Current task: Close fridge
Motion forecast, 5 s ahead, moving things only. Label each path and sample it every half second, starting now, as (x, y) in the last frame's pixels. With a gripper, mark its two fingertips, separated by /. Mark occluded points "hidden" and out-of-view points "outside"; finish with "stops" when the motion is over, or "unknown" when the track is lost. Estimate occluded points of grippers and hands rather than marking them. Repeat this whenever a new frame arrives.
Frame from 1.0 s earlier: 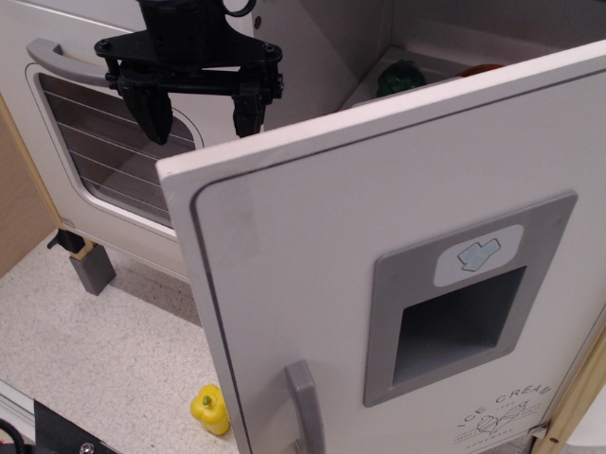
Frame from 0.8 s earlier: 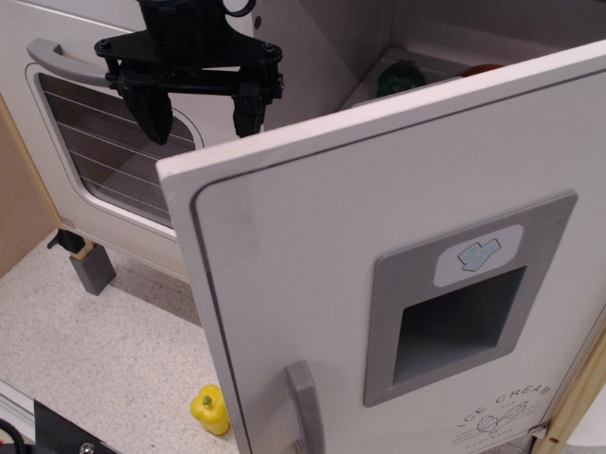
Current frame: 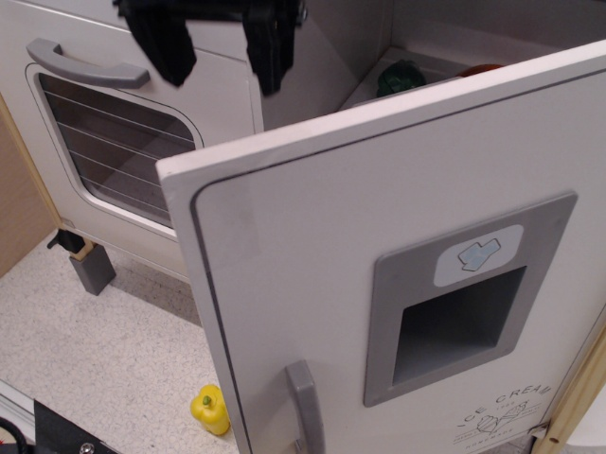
white toy fridge door: (402, 288) (402, 288) (402, 288) (401, 283) (394, 253) (393, 226) (393, 226) (393, 219) (393, 219) (398, 200) (406, 183)
black robot gripper: (177, 86)/(270, 94) (197, 60)/(292, 78) (190, 90)/(280, 127) (196, 155)/(275, 205) (208, 102)/(299, 149) (225, 45)/(321, 77) (208, 43)/(311, 80) (202, 140)/(305, 199) (250, 248)/(340, 293) (267, 204)/(354, 227) (281, 151)/(362, 159)

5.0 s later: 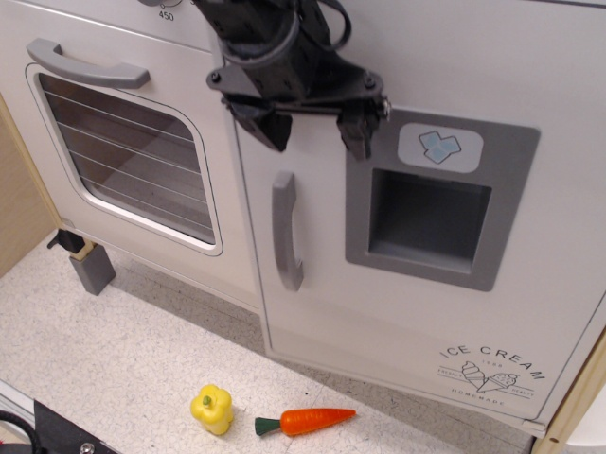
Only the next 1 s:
white toy fridge door: (406, 183) (416, 174) (419, 172)
black robot gripper: (281, 151)/(362, 159) (295, 124)/(373, 130) (284, 117)/(365, 126)

